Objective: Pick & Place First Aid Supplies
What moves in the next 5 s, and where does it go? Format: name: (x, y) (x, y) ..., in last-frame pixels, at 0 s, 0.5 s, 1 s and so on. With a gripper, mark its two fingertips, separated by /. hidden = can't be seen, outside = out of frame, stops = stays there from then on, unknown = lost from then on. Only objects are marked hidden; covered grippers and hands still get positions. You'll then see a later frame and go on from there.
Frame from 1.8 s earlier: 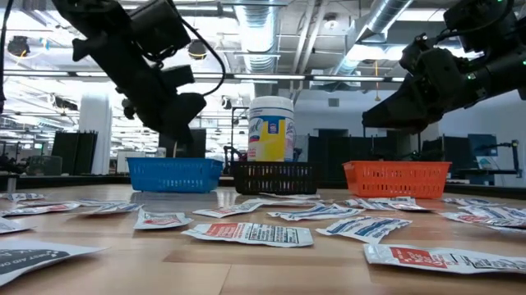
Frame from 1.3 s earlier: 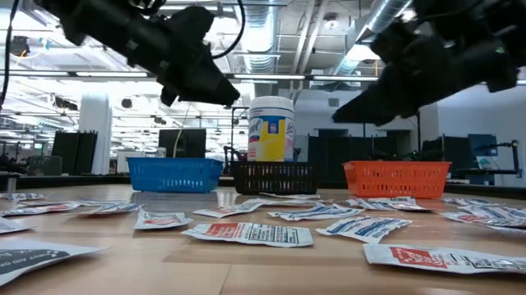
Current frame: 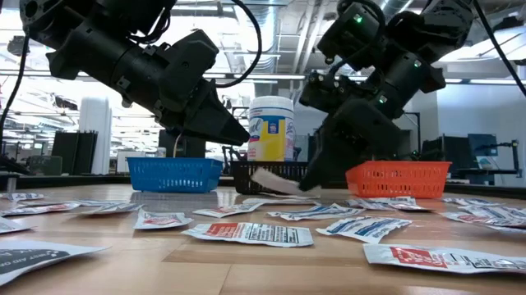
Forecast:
white first aid packet: (284, 184) (276, 172) (269, 161) (255, 152) (217, 152) (179, 152) hidden hidden hidden hidden hidden
white first aid packet: (281, 202) (281, 202) (281, 202) (281, 202) (281, 202) (281, 202) (281, 200) (281, 198) (281, 199) (275, 198) (271, 190)
robot's left gripper: (244, 142)/(249, 139) (244, 137)/(246, 139) (244, 149)/(245, 152) (244, 149)/(244, 149) (201, 79)/(201, 79) (178, 134)/(181, 134) (212, 98)/(216, 95) (213, 95)/(218, 92) (214, 94)/(218, 92) (214, 94)/(218, 92) (224, 97)/(225, 90)
robot's right gripper: (299, 187)/(299, 187) (286, 174)/(286, 174) (272, 156)/(272, 156) (282, 169)/(283, 170) (290, 178)/(292, 178) (290, 175)/(289, 176) (293, 177)/(291, 179) (307, 192)/(302, 192) (309, 192)/(301, 189) (305, 226)/(297, 219) (301, 206)/(297, 204)

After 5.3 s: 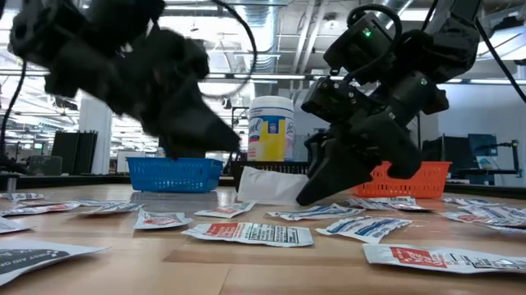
white first aid packet: (275, 186) (279, 185) (275, 188) (276, 188) (271, 181) (268, 178) (261, 169) (254, 158) (225, 112) (182, 147) hidden
robot's left gripper: (242, 152)/(243, 146) (263, 167)/(267, 160) (256, 168)/(260, 163) (255, 170)/(259, 165) (256, 167)/(260, 164) (259, 163)/(263, 159) (261, 160)/(265, 155) (262, 158)/(262, 158) (247, 109)/(248, 109) (191, 113)/(193, 113) (212, 104)/(217, 101)
robot's right gripper: (297, 202)/(295, 201) (298, 203)/(295, 201) (298, 203)/(295, 201) (296, 201)/(296, 201) (297, 199)/(297, 199) (295, 199)/(295, 199) (283, 186)/(283, 186) (275, 175)/(274, 175) (281, 181)/(278, 180) stops

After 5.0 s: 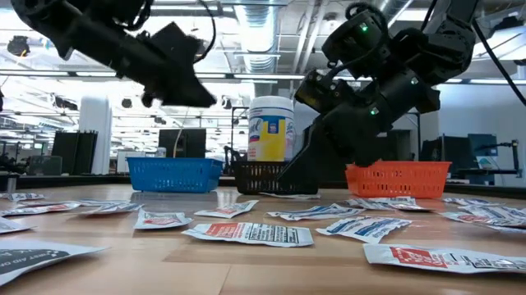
white packet with blue print: (289, 196) (289, 196) (291, 193) (288, 192) (281, 178) (276, 144) (269, 130) (261, 129) (259, 167) (259, 195) (258, 194)
orange plastic basket: (397, 179) (405, 175) (415, 179) stops
robot's left gripper: (212, 104)/(217, 101) (219, 96)/(224, 91) (220, 95)/(224, 91) (221, 93)/(225, 88) (231, 95)/(233, 88) (247, 106)/(250, 101) (248, 121)/(251, 117) (249, 118)/(252, 115) (251, 116)/(251, 116) (249, 133)/(250, 129) (250, 132)/(251, 128)
robot's right gripper: (279, 183)/(279, 181) (290, 192)/(296, 190) (296, 201)/(299, 199) (299, 205)/(299, 205) (280, 185)/(280, 185) (283, 137)/(283, 137) (278, 129)/(278, 129) (263, 122)/(264, 121) (263, 127)/(268, 124) (274, 172)/(276, 169) (274, 196)/(278, 192)

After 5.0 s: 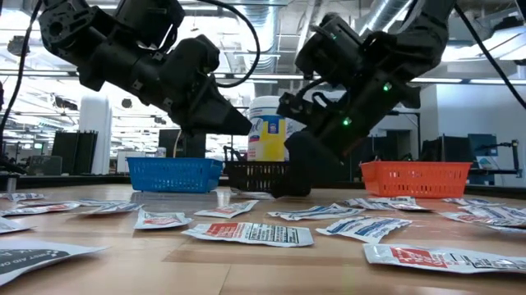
white packet with blue print: (258, 194) (258, 193) (263, 196) (268, 197) (270, 196) (272, 195) stops
robot's left gripper: (250, 132)/(251, 128) (251, 130)/(252, 126) (243, 144)/(245, 137) (239, 162)/(243, 155) (238, 162)/(242, 155) (238, 162)/(242, 155) (238, 162)/(242, 155) (238, 162)/(243, 155) (238, 162)/(244, 155) (255, 184)/(262, 178) (251, 202)/(257, 200)
robot's right gripper: (274, 196)/(278, 192) (282, 201)/(282, 201) (286, 202)/(286, 202) (279, 186)/(279, 186) (290, 196)/(290, 192) (296, 203)/(298, 197) (302, 206)/(302, 205) (295, 164)/(295, 164) (314, 132)/(314, 132) (366, 90)/(366, 90) (385, 100)/(385, 100)

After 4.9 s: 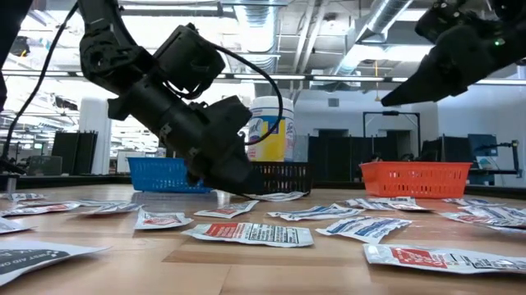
white packet with blue print: (275, 196) (274, 190) (279, 166) (222, 135) hidden hidden hidden hidden hidden hidden hidden
small white printed packet: (22, 197) (22, 197) (22, 197) (22, 197) (22, 197) (22, 197) (22, 197) (22, 197) (29, 197) (40, 198) (167, 160)
robot's left gripper: (253, 200)/(261, 197) (250, 204)/(251, 204) (258, 166)/(258, 166) (211, 107)/(211, 107) (173, 140)/(175, 141) (202, 124)/(204, 122) (87, 154)/(89, 152) (34, 163)/(40, 165) (1, 195)/(7, 203) (40, 200)/(42, 200) (165, 151)/(166, 151)

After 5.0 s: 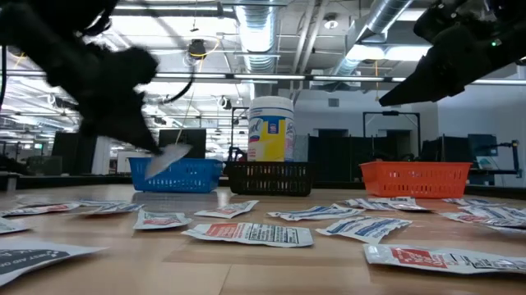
small white printed packet: (167, 160) (196, 147) hidden hidden hidden hidden hidden hidden hidden hidden hidden
robot's left gripper: (165, 151)/(166, 151) (193, 143)/(196, 142) (191, 156)/(199, 152) (176, 114)/(182, 103) outside outside outside (146, 129)/(146, 129) (176, 137)/(177, 138) (198, 139)/(202, 141) (147, 141)/(147, 136)
robot's right gripper: (381, 101)/(381, 101) (377, 104)/(377, 104) (378, 104)/(378, 104) (387, 112)/(387, 112) (371, 134)/(371, 134) (367, 124)/(367, 124) (366, 123)/(366, 123) (360, 124)/(360, 124) stops

